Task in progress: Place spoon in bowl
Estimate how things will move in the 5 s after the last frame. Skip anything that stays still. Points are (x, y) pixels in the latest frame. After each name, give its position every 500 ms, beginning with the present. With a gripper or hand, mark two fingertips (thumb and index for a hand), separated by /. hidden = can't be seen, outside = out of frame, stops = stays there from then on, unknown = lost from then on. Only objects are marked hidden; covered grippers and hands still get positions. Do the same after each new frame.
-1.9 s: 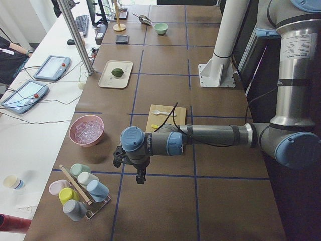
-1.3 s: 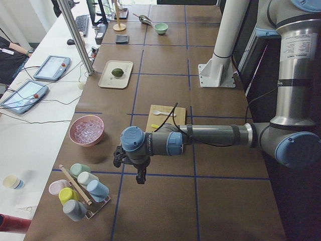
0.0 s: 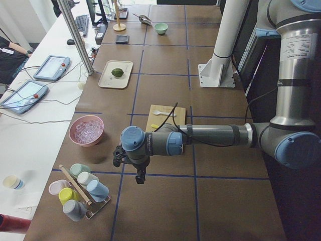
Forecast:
green bowl: (161, 29) (161, 29) (161, 29) (161, 29) (161, 29) (161, 29) (161, 29) (160, 32) (157, 39) (155, 45) (157, 58)
hand on the left: (31, 54)/(32, 56) (31, 53)/(32, 56) (31, 52)/(32, 56) (31, 53)/(31, 56) (30, 54)/(31, 57) (29, 53)/(30, 57) (27, 53)/(29, 57) (28, 51)/(29, 55) (29, 48)/(29, 52) (31, 46)/(30, 49) (31, 46)/(30, 49)
hand on the right: outside outside outside outside outside outside (10, 10)/(11, 5) (20, 17)/(22, 13) (38, 29)/(41, 26) (54, 39)/(58, 39) (54, 39)/(58, 39)
robot's right gripper: (160, 0)/outside (158, 2)/outside (158, 11)/(159, 8) (159, 19)/(160, 15) (161, 25)/(161, 21) (161, 26)/(162, 22) (162, 27)/(162, 26) (161, 26)/(161, 26) (155, 26)/(155, 26) (158, 42)/(158, 42) (162, 60)/(162, 60)

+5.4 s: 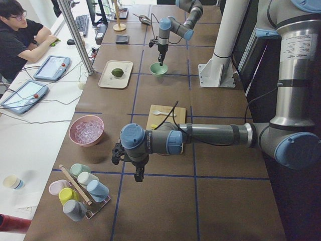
hand on the left: (31, 46)/(30, 49) (31, 46)/(29, 49) (31, 45)/(29, 48) (31, 35)/(28, 36) (30, 26)/(27, 24) (30, 19)/(27, 16) (31, 16)/(28, 13) (31, 14)/(28, 10) (31, 13)/(28, 9) stops
robot's left gripper: (142, 177)/(145, 159) (142, 178)/(145, 160) (142, 176)/(145, 158) (138, 154)/(142, 138) (152, 122)/(154, 109) (159, 117)/(160, 106) (159, 118)/(160, 108) (162, 118)/(163, 109) (163, 118)/(164, 110) (163, 117)/(164, 113) (164, 115)/(164, 113)
robot's right gripper: (162, 66)/(162, 66) (162, 66)/(163, 66) (162, 66)/(164, 63) (158, 57)/(162, 52) (154, 43)/(156, 38) (152, 31)/(152, 26) (151, 22)/(151, 17) stops

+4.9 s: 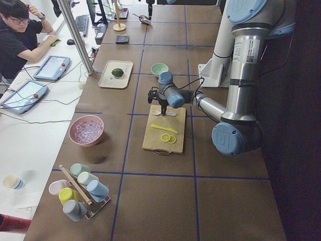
white spoon: (164, 113) (166, 104) (166, 87) (164, 66) (164, 66) (164, 68) stops
robot's left gripper: (164, 115)/(164, 113) (167, 109)/(167, 107) (165, 84)/(165, 82) (165, 67)/(165, 66) (165, 67)/(165, 65) (166, 67)/(165, 63) (166, 68)/(164, 59) (161, 76)/(162, 67) (145, 95)/(149, 85) (131, 128)/(138, 115) (131, 160)/(137, 143)
robot's right gripper: (151, 21)/(150, 16) (150, 20)/(150, 15) (150, 19)/(150, 14) (151, 19)/(151, 14) (151, 18)/(151, 14) (151, 18)/(150, 13) (150, 18)/(150, 13) (152, 14)/(151, 9) (158, 6)/(156, 2) (163, 4)/(161, 0) (161, 4)/outside

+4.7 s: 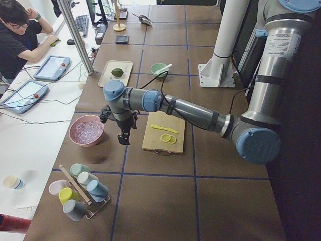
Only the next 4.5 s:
robot's left gripper: (128, 145)/(135, 130) (135, 170)/(140, 152) (141, 183)/(144, 164) (144, 185)/(147, 166) (144, 184)/(147, 165) (143, 183)/(147, 165) stops

